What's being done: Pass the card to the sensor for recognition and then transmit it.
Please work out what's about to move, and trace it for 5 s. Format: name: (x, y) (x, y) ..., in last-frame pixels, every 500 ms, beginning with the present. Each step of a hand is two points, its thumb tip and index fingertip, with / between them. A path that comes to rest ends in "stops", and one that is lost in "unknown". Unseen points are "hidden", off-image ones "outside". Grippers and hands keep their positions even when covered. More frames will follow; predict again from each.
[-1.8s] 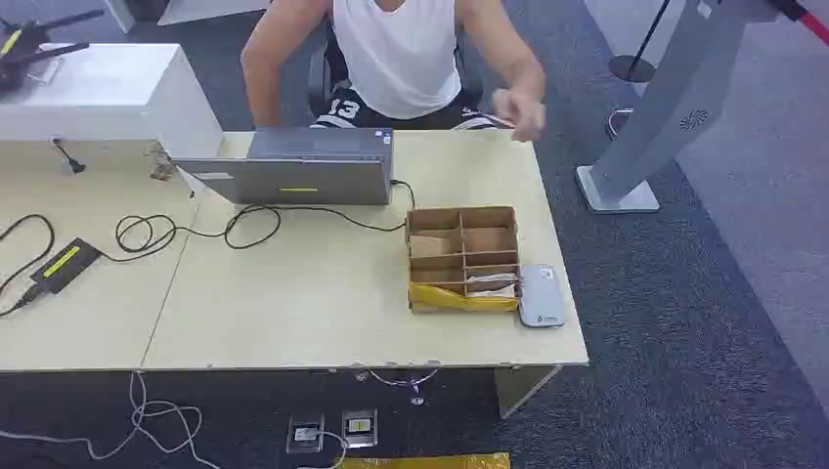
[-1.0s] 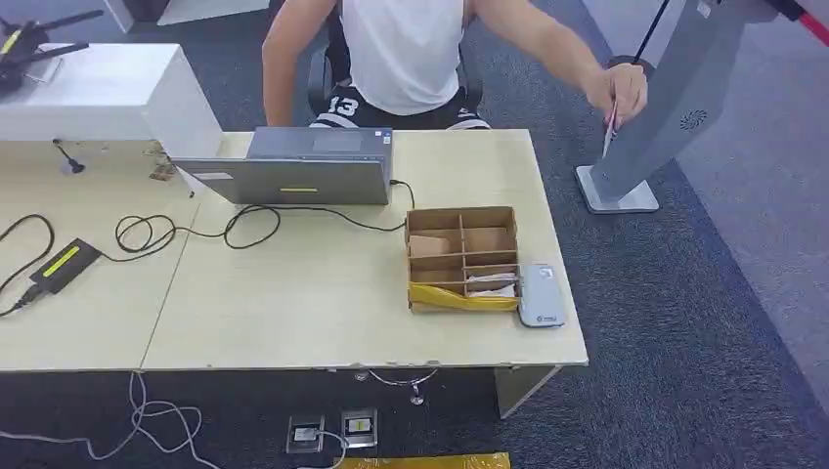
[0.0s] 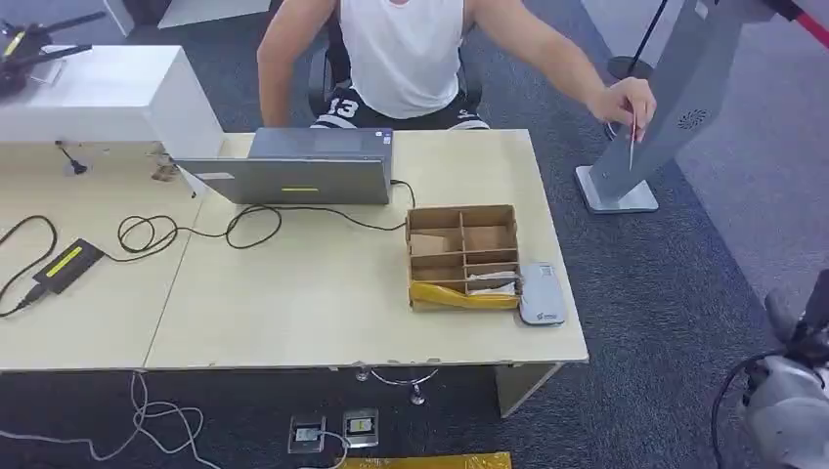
beige printed card: (632, 143) (623, 119) (573, 119) (517, 158) (489, 191) (497, 189) (505, 193) (517, 202) (543, 219) (590, 248) (608, 269)
human hand on the left: (628, 123)/(640, 131) (611, 101)/(630, 102) (562, 100)/(577, 100) (506, 138)/(518, 141) (473, 175)/(484, 180) (471, 172)/(482, 179) (453, 139)/(464, 145) (468, 156)/(476, 164) (477, 168)/(483, 175) stops
right robot hand: (771, 298)/(813, 288) outside (565, 145)/(558, 100) (525, 161)/(520, 115) (499, 177)/(492, 130) (494, 185)/(492, 154) (494, 187)/(500, 165) (506, 206)/(505, 184) (534, 229)/(529, 208) (584, 256)/(581, 237) (604, 276)/(603, 259)

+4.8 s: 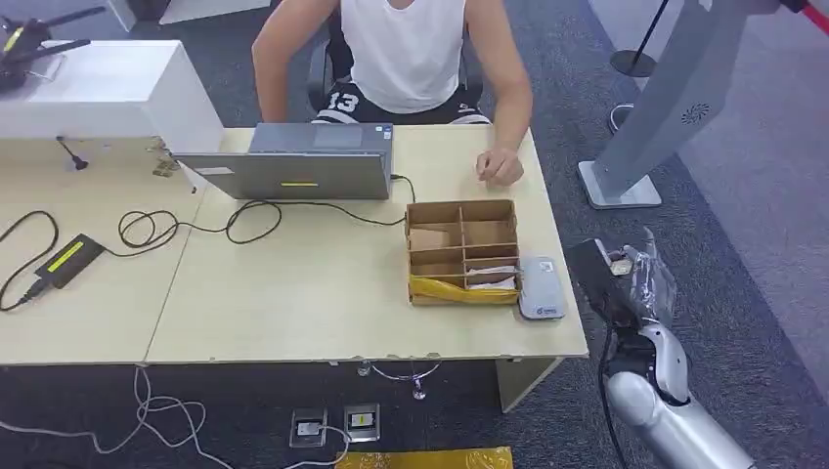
beige printed card: (618, 266) (593, 275) (571, 280) (562, 279) (564, 260) (571, 214) (578, 167) (555, 153) (542, 160) (520, 168) (471, 176)
human hand on the left: (479, 170)/(484, 178) (479, 170)/(484, 178) (479, 170)/(484, 179) (478, 172)/(485, 180) (481, 169)/(489, 179) (486, 158)/(496, 173) (490, 146)/(504, 167) (524, 150)/(548, 161) (523, 157)/(543, 160) (512, 161)/(528, 161) (477, 158)/(486, 166)
right robot hand: (614, 272)/(613, 255) (589, 282)/(589, 266) (569, 288)/(569, 273) (560, 287)/(559, 273) (562, 268)/(561, 252) (569, 221)/(569, 202) (575, 175)/(576, 152) (556, 160)/(558, 134) (547, 166)/(554, 135) (541, 171)/(553, 129) (525, 185)/(545, 109)

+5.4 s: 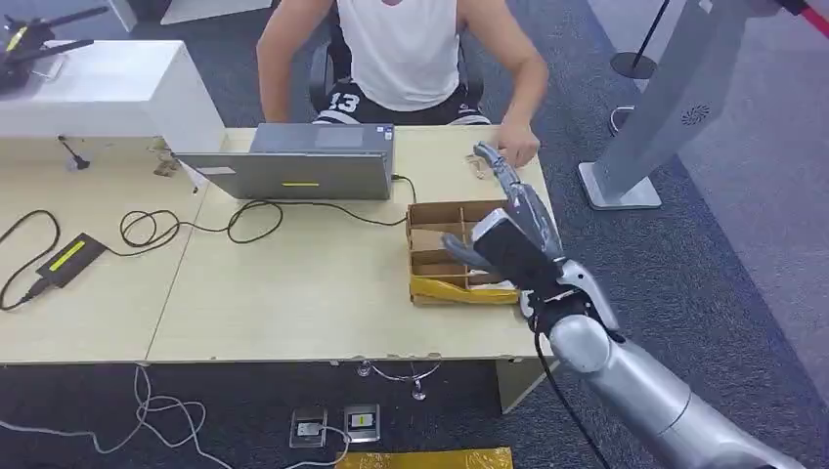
human hand on the left: (496, 153)/(508, 163) (492, 192)/(501, 198) stops
right robot hand: (446, 240)/(478, 148) (462, 295)/(464, 227) (467, 303)/(476, 233) (474, 305)/(484, 233) (472, 299)/(485, 228) (469, 299)/(478, 229) (473, 296)/(484, 228) (489, 290)/(503, 220) (492, 293)/(506, 224) (478, 303)/(490, 237) (481, 284)/(481, 258)

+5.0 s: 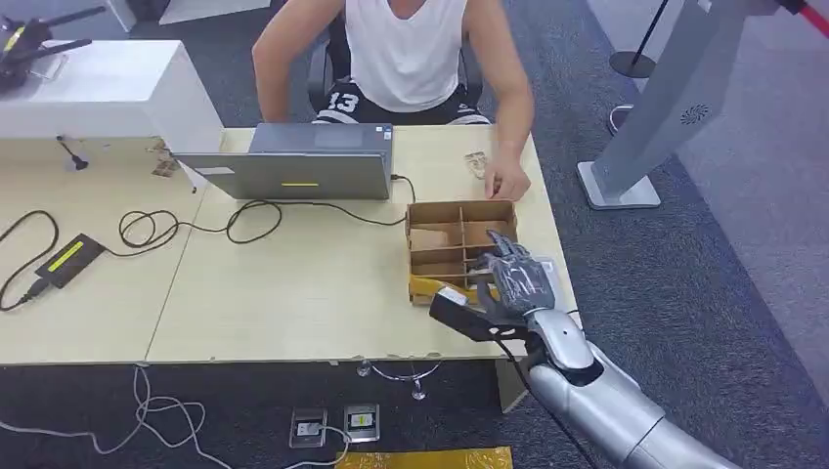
right robot hand: (481, 284)/(481, 258) (487, 281)/(478, 273) (488, 281)/(478, 275) (478, 299)/(487, 245) (481, 302)/(497, 238) (483, 303)/(500, 237) (485, 304)/(501, 238) (486, 303)/(499, 239) (484, 297)/(490, 250) (492, 295)/(487, 281) (497, 282)/(492, 268)

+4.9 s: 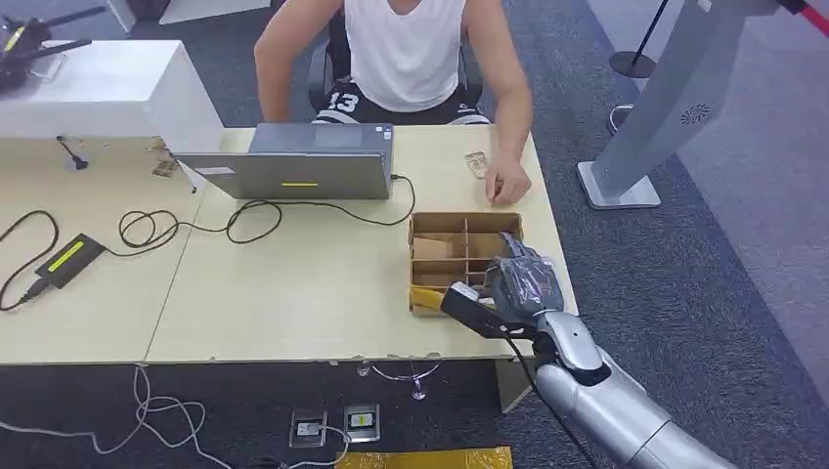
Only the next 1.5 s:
thin paper card: (495, 286) hidden (510, 187) (509, 180)
human hand on the left: (488, 196)/(496, 202) (494, 157)/(501, 175) (502, 148)/(513, 161) (498, 157)/(513, 163)
right robot hand: (492, 295)/(487, 281) (518, 230)/(511, 215) (522, 191)/(513, 179) (516, 176)/(511, 154)

